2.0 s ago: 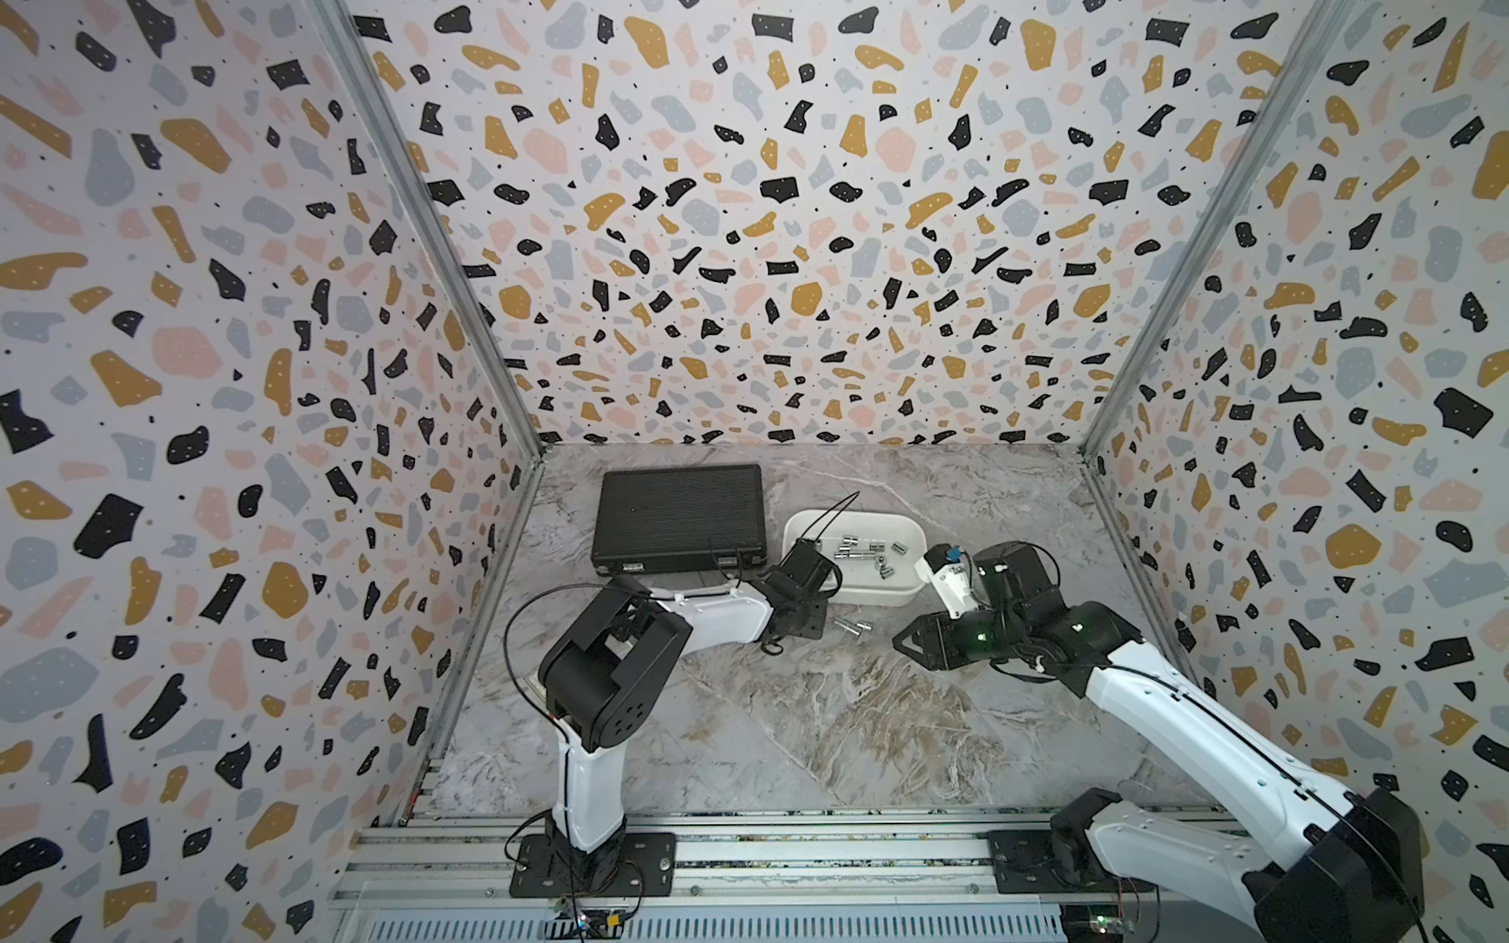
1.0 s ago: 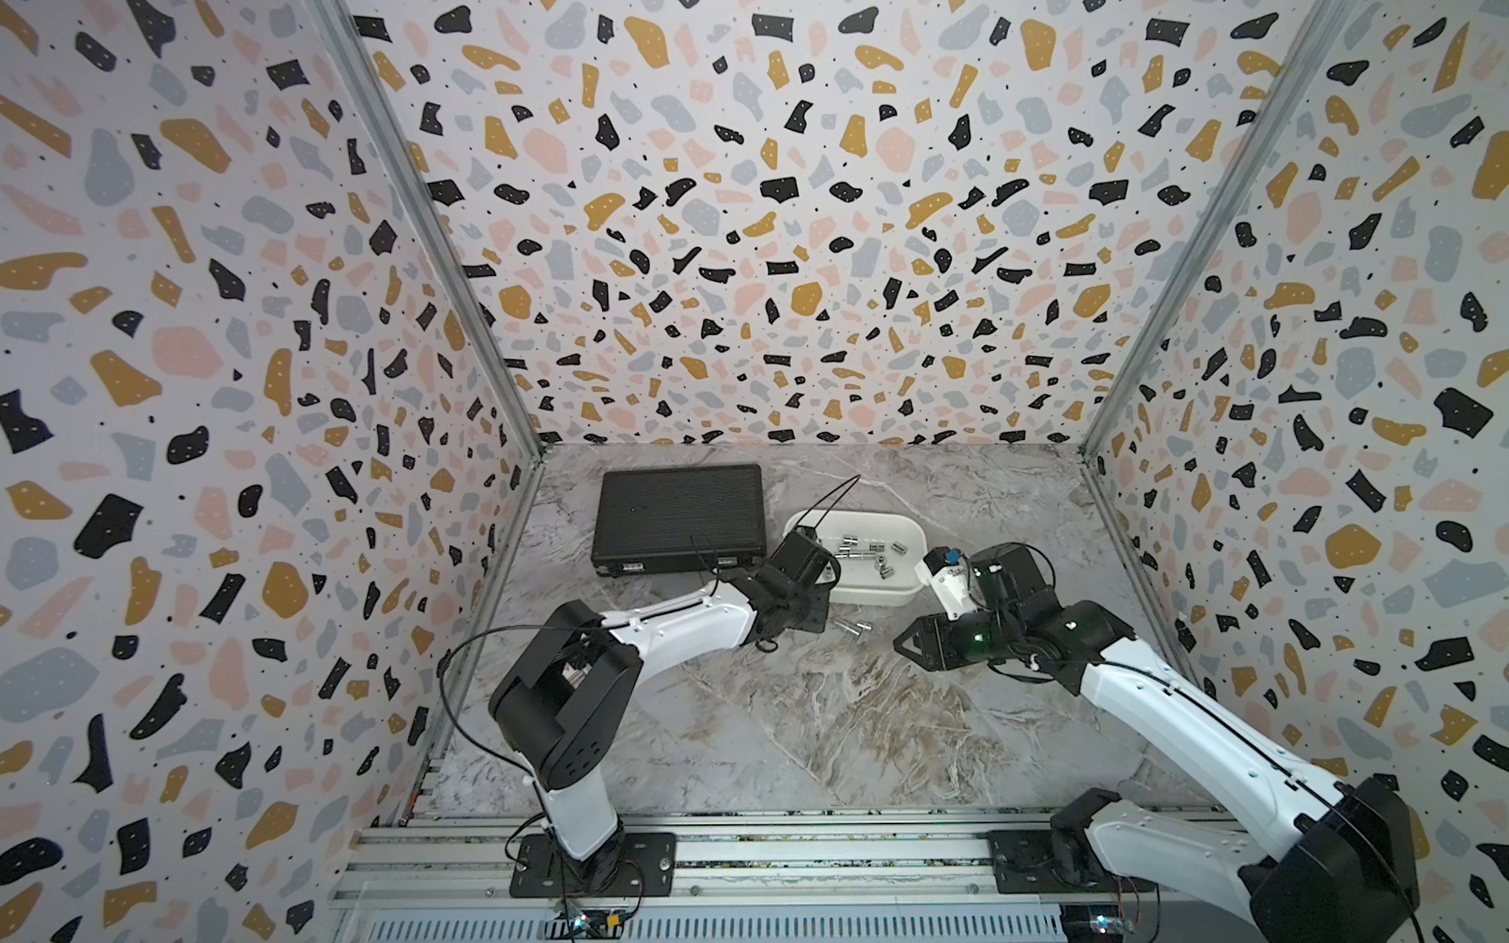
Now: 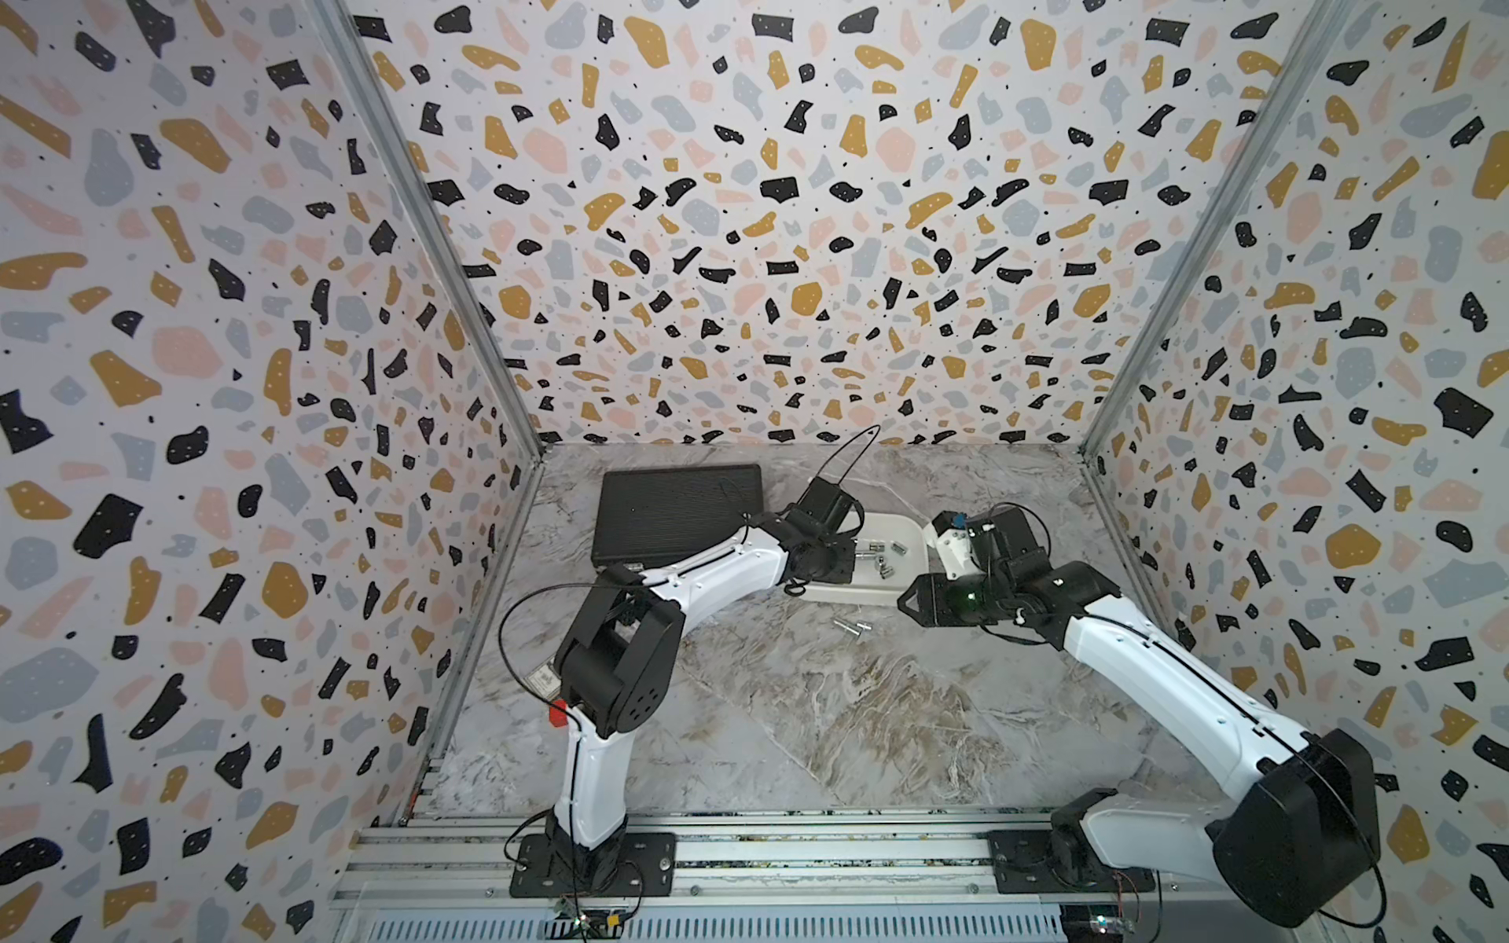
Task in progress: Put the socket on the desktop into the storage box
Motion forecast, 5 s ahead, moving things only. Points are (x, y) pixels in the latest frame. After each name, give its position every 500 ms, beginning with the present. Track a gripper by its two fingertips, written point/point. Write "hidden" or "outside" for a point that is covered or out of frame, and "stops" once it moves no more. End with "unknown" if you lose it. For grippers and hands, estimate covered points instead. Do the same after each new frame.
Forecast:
robot's left gripper: (832, 564)/(845, 566) (830, 555)/(843, 556) (831, 551)/(844, 552) (825, 550)/(847, 553) (822, 541)/(846, 543) (792, 582)/(820, 583) (764, 615)/(792, 614) (745, 640)/(772, 636) stops
robot's right gripper: (899, 603)/(921, 604) (902, 601)/(924, 602) (904, 598)/(925, 600) (905, 597)/(927, 598) (907, 600)/(932, 601) (907, 609)/(933, 609) (890, 621)/(916, 621) (863, 619)/(888, 616) (848, 623)/(869, 618) (842, 622)/(861, 617) (838, 627)/(856, 621)

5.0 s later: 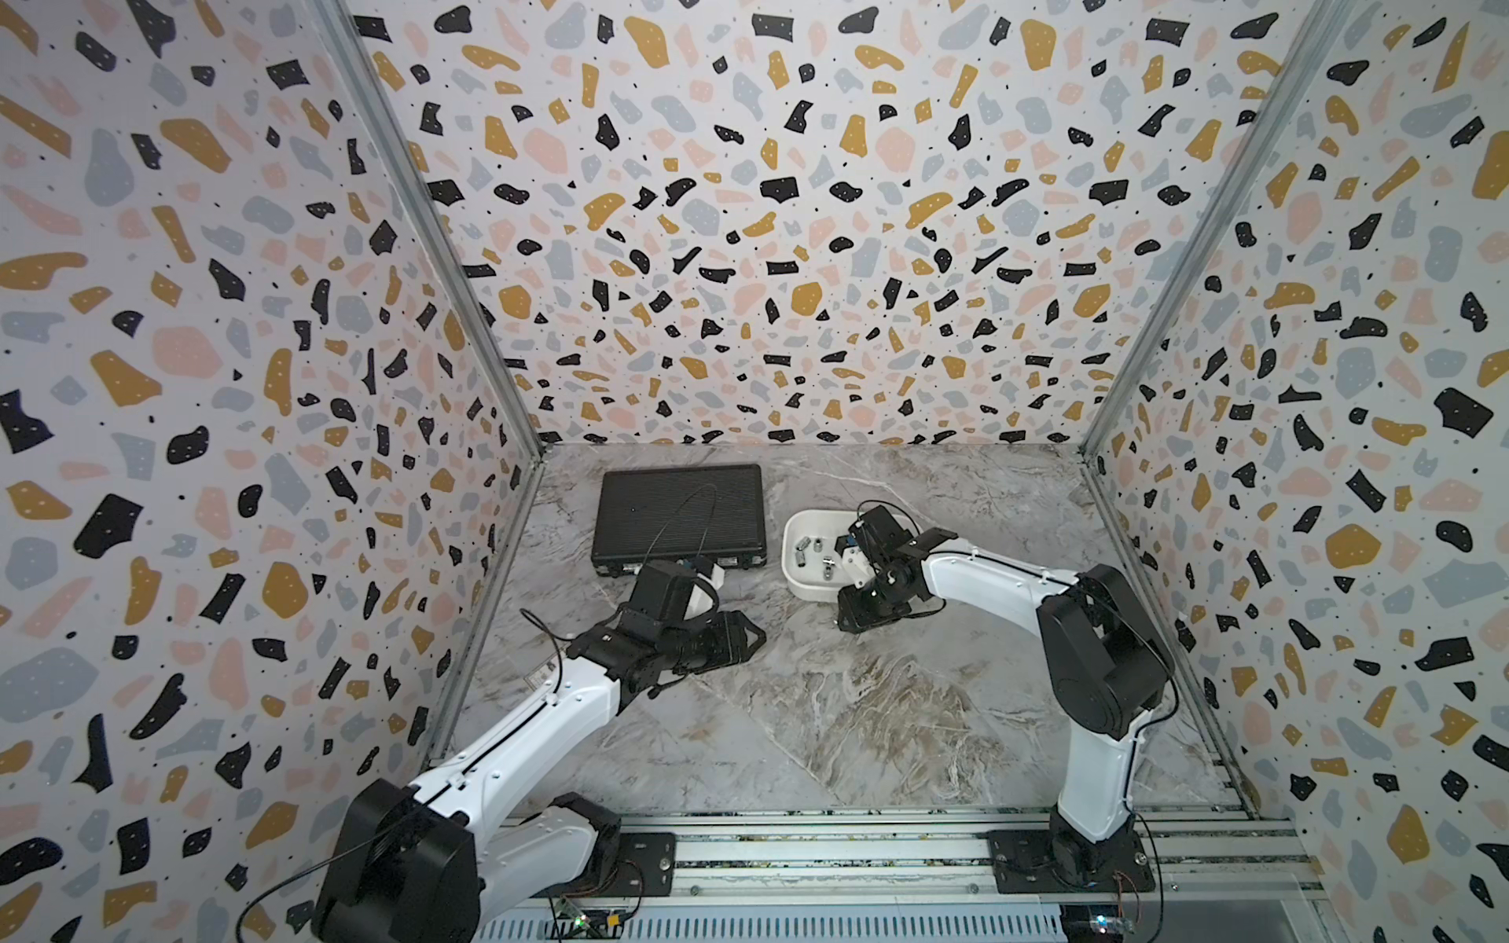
long silver socket: (846, 627) hidden hidden hidden hidden hidden hidden hidden hidden hidden (826, 549)
robot's left gripper: (738, 645)/(764, 637) (737, 645)/(763, 638) (737, 645)/(763, 638) (737, 645)/(763, 638) (737, 645)/(763, 637) (740, 642)/(765, 634) (752, 611)/(777, 602) stops
robot's right gripper: (839, 627)/(857, 622) (833, 633)/(851, 627) (825, 637)/(846, 629) (831, 634)/(840, 630) (832, 642)/(841, 638) (836, 625)/(844, 622) (838, 580)/(847, 577) (845, 556)/(853, 554) (832, 547)/(841, 546) (825, 546)/(843, 544) (834, 546)/(857, 544)

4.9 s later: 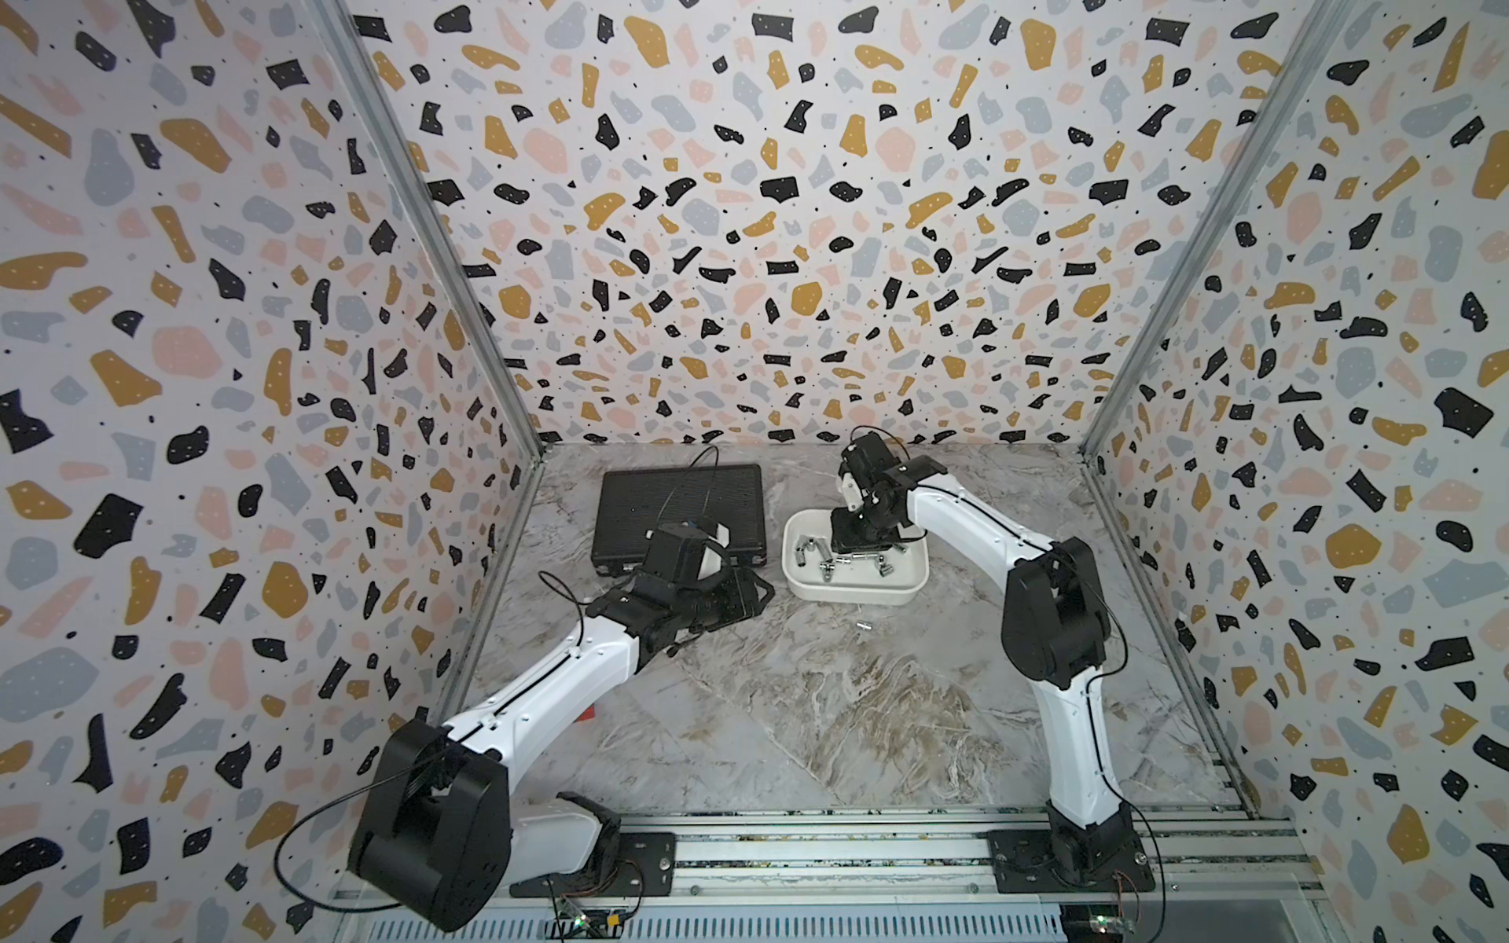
robot's left gripper: (747, 601)/(772, 591) (738, 615)/(765, 606) (731, 630)/(758, 622) (731, 638)/(758, 631) (745, 645)/(772, 639) (745, 645)/(772, 640) (746, 644)/(773, 638) (745, 643)/(773, 638) (745, 643)/(772, 637) (739, 645)/(767, 639) (732, 641)/(761, 635)
robot's right gripper: (832, 547)/(854, 546) (855, 563)/(883, 562) (878, 599)/(911, 598) (870, 606)/(904, 607) (861, 615)/(894, 619) (854, 614)/(887, 618) (850, 622)/(879, 625) (855, 624)/(874, 626) (860, 627)/(874, 629) (864, 603)/(877, 604) (864, 548)/(877, 551)

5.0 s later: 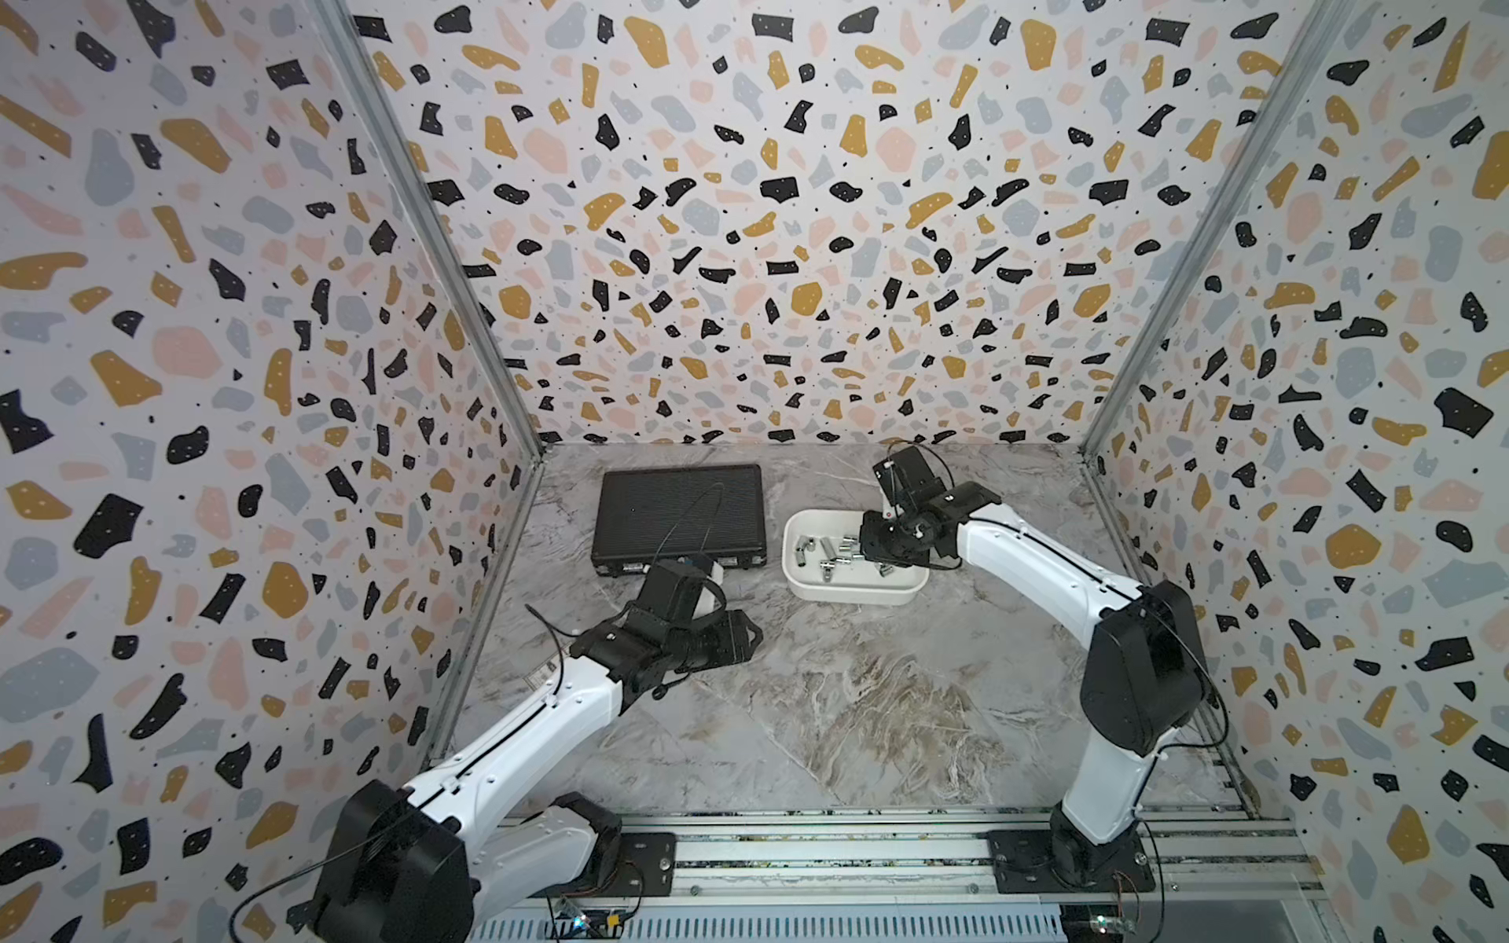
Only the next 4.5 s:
robot's left gripper: (732, 641)/(761, 635) (723, 641)/(752, 634) (719, 642)/(748, 634) (713, 641)/(747, 632) (696, 599)/(752, 588) (649, 557)/(713, 550) (569, 557)/(635, 553) (581, 583)/(642, 578) (605, 597)/(663, 596) (609, 589)/(668, 589)
robot's right gripper: (864, 548)/(877, 551) (858, 544)/(871, 546) (855, 544)/(869, 547) (844, 544)/(895, 552) (864, 530)/(920, 534) (894, 527)/(954, 524) (989, 538)/(1054, 538) (1014, 585)/(1078, 588) (999, 607)/(1059, 608) (1004, 586)/(1065, 590)

